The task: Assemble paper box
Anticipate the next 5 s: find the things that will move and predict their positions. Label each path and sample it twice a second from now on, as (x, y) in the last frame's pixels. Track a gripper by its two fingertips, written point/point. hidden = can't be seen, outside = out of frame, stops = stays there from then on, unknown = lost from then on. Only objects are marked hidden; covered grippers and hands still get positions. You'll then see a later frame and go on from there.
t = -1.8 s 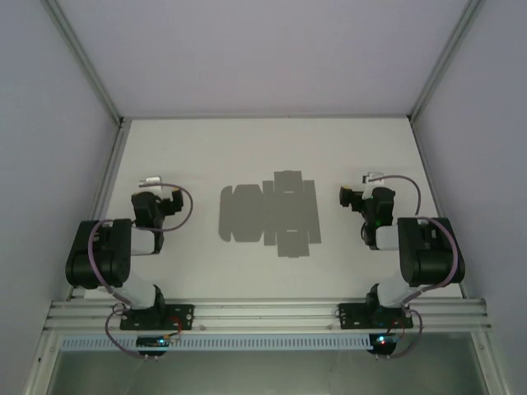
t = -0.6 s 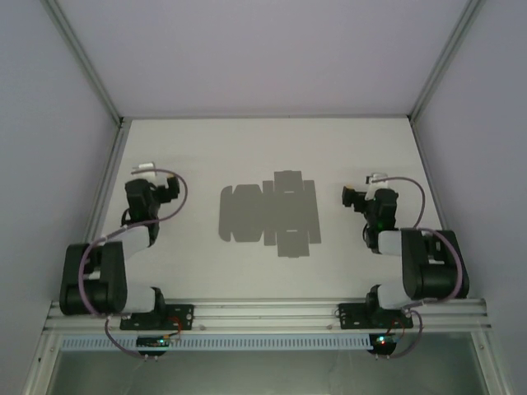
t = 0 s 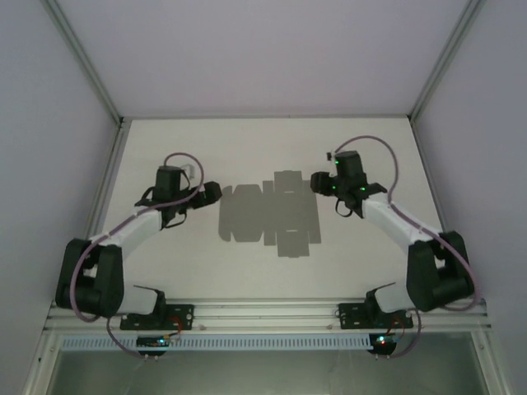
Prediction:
grey cardboard box blank: (273, 213) (274, 211) (274, 210) (275, 205) (275, 200) (276, 185) (278, 164) (278, 163) (275, 176) (273, 188) (265, 210)
robot's left gripper: (195, 195)/(217, 188) (211, 207)/(232, 198) (223, 208)/(240, 198) (239, 193)/(247, 183) (243, 186)/(247, 184) (241, 178)/(241, 178) (230, 157)/(230, 158) (230, 159)/(230, 159) (224, 159)/(229, 160) (175, 195)/(200, 185) (188, 187)/(212, 178)
robot's right gripper: (316, 177)/(328, 177) (311, 202)/(312, 202) (311, 201)/(311, 201) (313, 198)/(314, 198) (311, 198)/(311, 198) (313, 180)/(328, 182) (333, 172)/(348, 171) (326, 168)/(330, 167) (319, 168)/(319, 167) (312, 187)/(312, 187) (287, 183)/(287, 183)

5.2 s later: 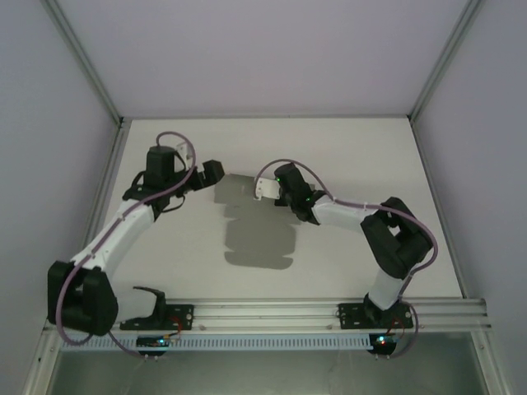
grey cardboard box blank: (263, 218) (259, 221) (259, 216) (259, 211) (259, 206) (260, 203) (263, 202) (260, 197) (257, 198) (253, 200) (248, 202)
robot's left gripper: (199, 174)/(222, 167) (229, 160)/(247, 154) (236, 170)/(253, 165) (248, 162)/(257, 154) (254, 155)/(261, 145) (197, 162)/(217, 156) (200, 189)/(218, 185) (206, 196)/(223, 194) (209, 184)/(224, 183) (228, 180)/(237, 182) (219, 178)/(232, 179)
robot's right gripper: (278, 178)/(278, 177) (271, 179)/(271, 179) (274, 174)/(274, 174) (278, 166)/(278, 166) (277, 170)/(277, 170) (286, 164)/(286, 163) (286, 164)/(286, 164) (287, 163)/(287, 162) (288, 160)/(288, 160) (273, 169)/(273, 168) (275, 169)/(275, 169)

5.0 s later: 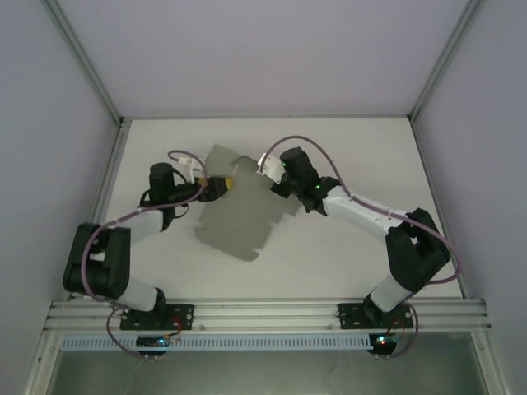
grey cardboard box blank: (248, 202) (248, 201) (248, 200) (247, 198) (243, 209) (251, 213) (266, 211) (267, 212) stops
robot's left gripper: (218, 178)/(231, 179) (190, 183)/(208, 180) (219, 189)/(228, 189) (229, 187)/(229, 187) (224, 189)/(224, 189) (210, 204)/(221, 193) (195, 172)/(217, 170) (226, 170)/(238, 178) (229, 178)/(238, 185) (236, 183)/(236, 183) (248, 190)/(248, 190)
robot's right gripper: (275, 169)/(275, 169) (277, 170)/(277, 169) (275, 169)/(275, 169) (274, 168)/(275, 168) (258, 193)/(259, 192) (269, 187)/(269, 187) (278, 183)/(278, 182) (280, 182)/(280, 182) (280, 180)/(280, 179) stops

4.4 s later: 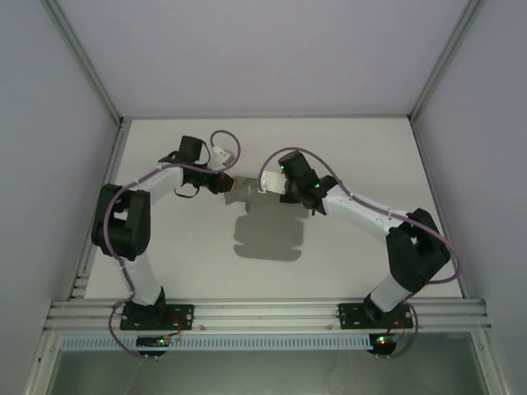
robot's left gripper: (235, 182)/(235, 182) (245, 188)/(245, 188) (242, 182)/(242, 182) (235, 190)/(240, 192) (203, 172)/(229, 175) (207, 183)/(227, 184) (228, 198)/(244, 204) (235, 198)/(249, 205) (232, 202)/(246, 211) (248, 193)/(257, 200) (251, 186)/(252, 186)
robot's right gripper: (282, 178)/(282, 178) (281, 178)/(281, 178) (279, 170)/(279, 170) (280, 178)/(280, 178) (278, 179)/(278, 179) (278, 180)/(278, 180) (275, 184)/(275, 183) (275, 192)/(275, 192) (273, 198)/(273, 198) (277, 192)/(277, 192) (278, 189)/(278, 189)

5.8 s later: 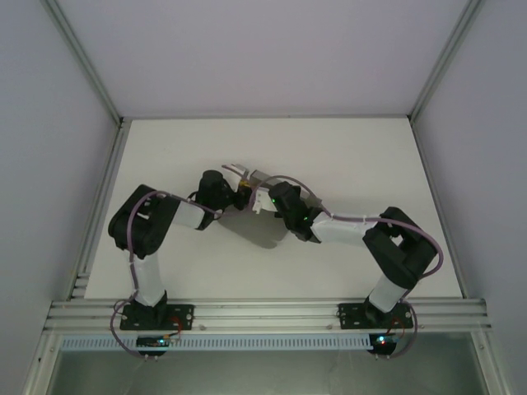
robot's left gripper: (253, 182)/(258, 185) (256, 182)/(256, 182) (251, 187)/(251, 187) (251, 188)/(251, 189) (254, 182)/(254, 182) (249, 183)/(253, 183) (241, 180)/(254, 183) (236, 186)/(252, 190) (205, 171)/(230, 172) (224, 185)/(239, 185) (244, 182)/(254, 185)
robot's right gripper: (280, 187)/(280, 187) (280, 187)/(280, 187) (292, 182)/(315, 161) (299, 200)/(315, 192) (299, 194)/(300, 194) (297, 194)/(298, 194) (294, 196)/(294, 195) (295, 195)/(296, 195) (298, 194)/(299, 193) stops

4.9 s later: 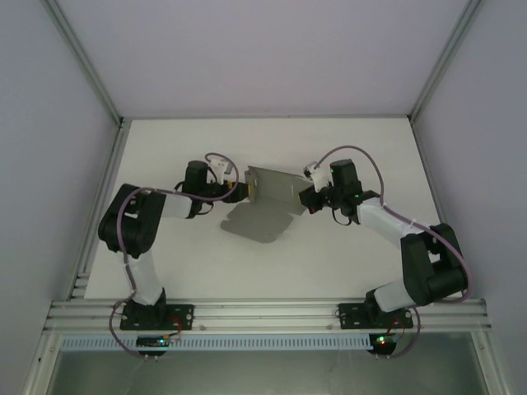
grey cardboard box blank: (265, 203) (266, 201) (267, 201) (273, 203) (277, 204) (282, 205) (284, 207) (282, 206) (276, 216) (270, 187) (270, 191)
robot's left gripper: (241, 183)/(252, 186) (235, 187)/(248, 189) (237, 177)/(248, 180) (245, 177)/(245, 177) (246, 178)/(246, 178) (246, 179)/(246, 179) (247, 180)/(247, 180) (245, 180)/(245, 180) (235, 183)/(244, 186) (188, 172)/(213, 169) (204, 168)/(226, 166)
robot's right gripper: (299, 193)/(299, 193) (300, 191)/(300, 190) (301, 191)/(301, 191) (299, 195)/(322, 181) (291, 172)/(304, 151) (289, 176)/(292, 165) (295, 179)/(297, 172) (300, 173)/(301, 169) (294, 180)/(294, 180) (288, 154)/(288, 154) (285, 160)/(285, 160)

